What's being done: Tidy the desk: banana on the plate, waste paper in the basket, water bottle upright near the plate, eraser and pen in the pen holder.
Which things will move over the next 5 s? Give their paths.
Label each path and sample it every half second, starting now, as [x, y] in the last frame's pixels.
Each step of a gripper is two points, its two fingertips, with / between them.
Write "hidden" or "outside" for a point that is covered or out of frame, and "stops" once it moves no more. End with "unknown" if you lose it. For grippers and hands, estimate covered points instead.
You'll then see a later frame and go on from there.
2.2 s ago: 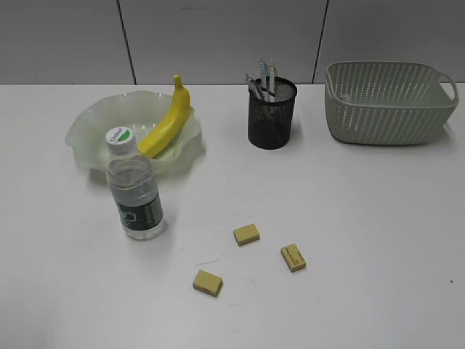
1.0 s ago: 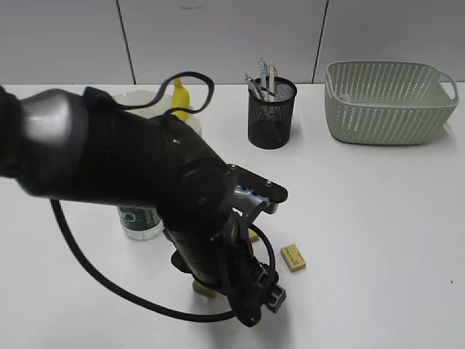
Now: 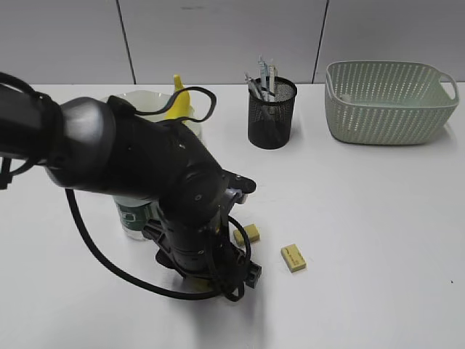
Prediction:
yellow eraser: [208, 283] [262, 196] hidden hidden hidden hidden hidden hidden hidden hidden hidden
yellow eraser with print: [294, 257] [294, 257] [294, 257] [294, 257] [294, 257] [294, 257] [294, 257] [294, 257] [296, 260] [309, 143] hidden
robot's left gripper: [191, 273]/[222, 288] [253, 192]/[273, 199] [274, 25]/[292, 27] [263, 37]/[289, 40] outside/[245, 2] outside outside stops
robot's right gripper: outside outside outside outside outside outside outside [358, 177]/[384, 168] [284, 266]/[307, 256] [301, 101]/[314, 98] [273, 72]/[291, 69]

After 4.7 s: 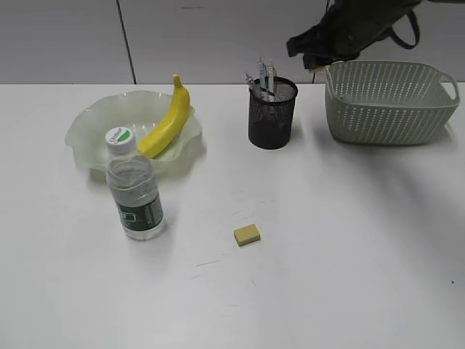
robot's left gripper: outside outside outside outside/[9, 97] [270, 177]/[301, 202] [244, 216]/[267, 245] [260, 216]/[260, 216] [241, 188]/[265, 207] [243, 224]/[252, 232] [286, 26]/[298, 30] [269, 32]/[287, 38]
robot's right gripper: [305, 62]/[317, 60] [273, 89]/[300, 84] [449, 144]/outside outside stops

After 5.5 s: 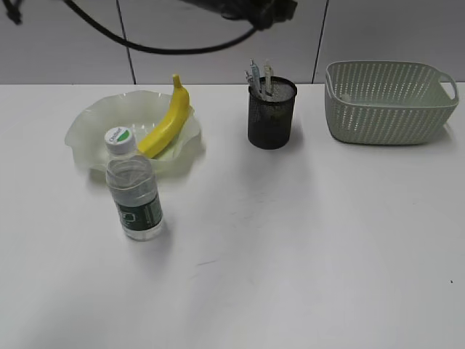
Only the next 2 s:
robot's left gripper: [257, 3]/[282, 10] outside/[108, 13] outside stops

